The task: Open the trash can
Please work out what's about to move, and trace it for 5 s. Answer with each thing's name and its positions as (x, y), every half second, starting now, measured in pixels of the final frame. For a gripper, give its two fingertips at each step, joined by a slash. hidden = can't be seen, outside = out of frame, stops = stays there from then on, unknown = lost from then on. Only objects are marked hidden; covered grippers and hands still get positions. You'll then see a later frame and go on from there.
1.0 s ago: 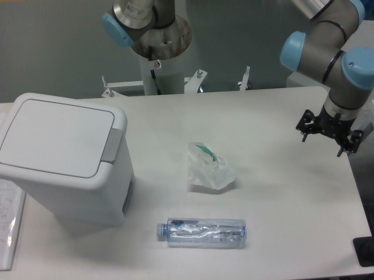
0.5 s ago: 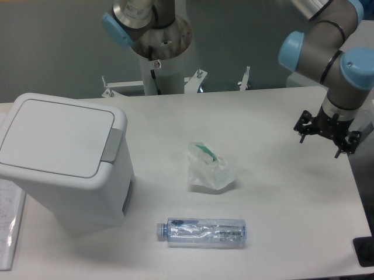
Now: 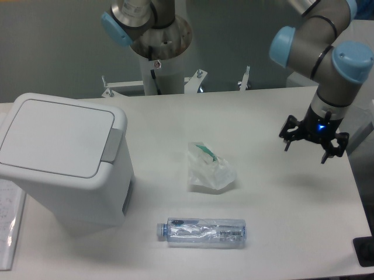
white trash can lid: (57, 138) (57, 138) (57, 138) (57, 138) (57, 138) (57, 138) (57, 138) (57, 138) (57, 138) (56, 135) (22, 113)
gripper: (323, 160)/(289, 148) (288, 176)/(253, 167) (251, 166)/(209, 157) (180, 149)/(136, 132) (149, 153)/(108, 135) (147, 159)/(107, 141) (152, 163)/(112, 146) (153, 165)/(114, 148) stops

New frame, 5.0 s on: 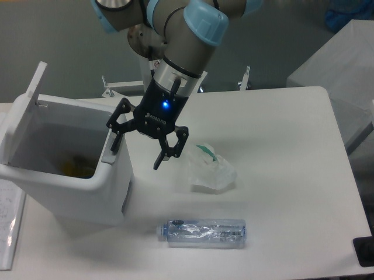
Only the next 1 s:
white trash can lid: (22, 113) (11, 108) (11, 108)
gripper: (154, 167)/(114, 150) (154, 166)/(114, 149) (184, 163)/(142, 147)

